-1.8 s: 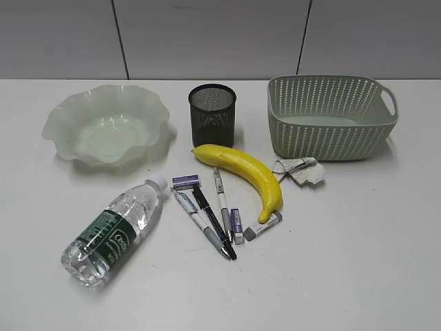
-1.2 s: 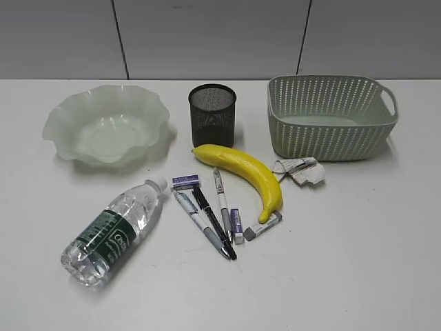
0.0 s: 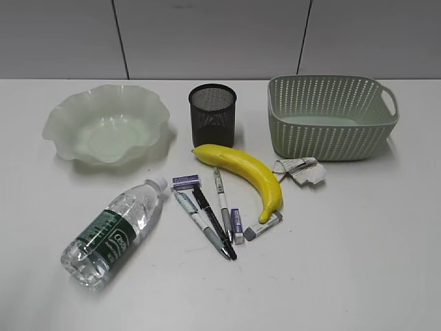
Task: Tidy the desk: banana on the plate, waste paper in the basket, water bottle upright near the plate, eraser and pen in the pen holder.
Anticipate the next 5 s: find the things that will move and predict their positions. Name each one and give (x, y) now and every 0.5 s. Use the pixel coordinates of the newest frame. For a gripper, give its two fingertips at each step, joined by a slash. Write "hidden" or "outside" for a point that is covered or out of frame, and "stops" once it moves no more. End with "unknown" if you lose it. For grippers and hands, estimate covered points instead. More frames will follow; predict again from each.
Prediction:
yellow banana: (246, 172) (246, 172) (246, 172) (246, 172) (246, 172) (261, 163) (272, 128) (185, 44) (122, 50) (109, 121) (113, 125)
robot's left gripper: outside (84, 80)/(104, 77) (235, 140)/(259, 135) (244, 190)/(277, 182) (258, 195)/(290, 186) (271, 189)/(290, 184) (285, 178)/(307, 170) (206, 49)/(231, 46) (98, 60)/(119, 57) (113, 111)/(141, 103) (69, 27)/(104, 21)

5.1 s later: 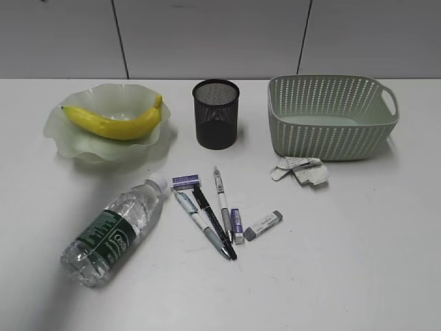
crumpled white paper: (302, 171) (302, 171) (302, 171) (302, 171) (302, 171) (302, 171) (302, 171) (302, 169) (302, 165) (302, 161) (301, 157)
clear water bottle with green label: (114, 232) (114, 232) (114, 232) (114, 232) (114, 232) (114, 232) (114, 232) (112, 229) (109, 224) (106, 219) (103, 215)
robot's right gripper: outside outside outside outside (368, 177)/(392, 138) (336, 196)/(361, 173) (307, 175)/(331, 156) (306, 174)/(317, 168) (310, 138)/(310, 137) (333, 81)/(335, 80) (316, 70)/(355, 59)

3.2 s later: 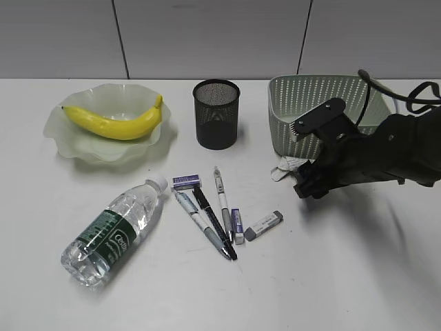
crumpled white paper: (302, 171) (302, 167) (302, 164) (302, 160) (301, 156) (301, 153) (301, 149) (301, 145) (301, 142) (301, 138) (301, 134)
clear water bottle with green label: (114, 232) (111, 228) (108, 223) (105, 218) (102, 213) (99, 208) (96, 203) (93, 199) (91, 194) (88, 189) (85, 184)
robot's left gripper: outside outside outside outside outside outside outside outside (22, 164)/(57, 169) (115, 190)/(146, 202) (119, 204)/(150, 217)
robot's right gripper: (303, 177)/(328, 161) (309, 174)/(310, 173) (320, 95)/(321, 95) (321, 97)/(337, 91) (319, 48)/(356, 38) outside outside stops

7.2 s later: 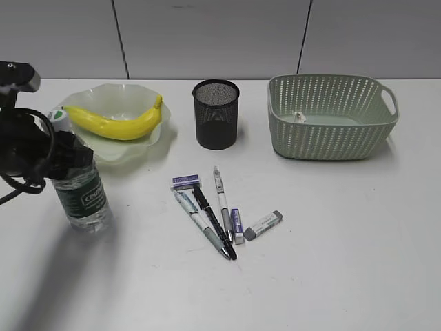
clear water bottle with green label: (78, 177) (78, 170) (77, 163) (69, 219) (60, 276) (65, 273) (70, 271) (76, 268) (81, 266) (86, 263) (91, 260)
robot's left gripper: (56, 155)/(87, 159) (61, 153)/(94, 157) (52, 141)/(87, 145) (51, 129)/(87, 134) (48, 123)/(84, 129) (29, 192)/(66, 197) outside/(44, 265) (11, 289)/(57, 294) (10, 295)/(48, 299) (16, 178)/(55, 184) (38, 171)/(76, 174)

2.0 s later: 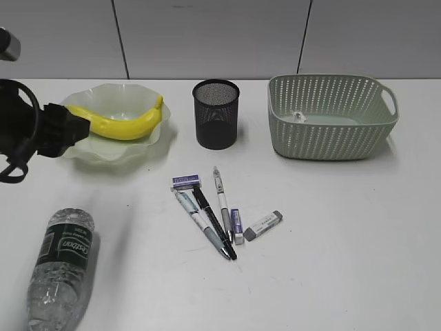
clear water bottle with green label: (60, 276) (65, 273) (70, 271) (76, 268) (81, 266) (86, 263) (91, 260) (97, 258) (102, 255) (107, 253) (112, 250)
robot's left gripper: (48, 123)/(84, 129) (29, 192)/(66, 197) outside/(44, 265) (11, 289)/(57, 294) (10, 295)/(48, 299) (16, 178)/(55, 184) (38, 171)/(76, 174) (112, 201)/(146, 192) (117, 212)/(148, 220) (126, 212)/(130, 241) (155, 195)/(134, 222)

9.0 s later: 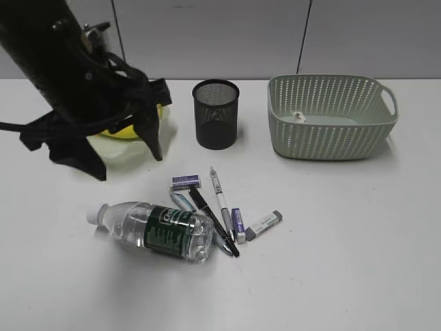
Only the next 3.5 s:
clear water bottle with green label: (154, 230) (154, 230) (154, 230) (155, 230) (156, 229) (153, 223) (132, 211) (110, 199)
robot's left gripper: (107, 171)/(154, 155) (137, 221)/(173, 186) (119, 225)/(153, 190) (108, 224)/(139, 190) (117, 231)/(144, 200) (123, 229)/(143, 206) (113, 226)/(135, 204) (73, 184)/(103, 165)

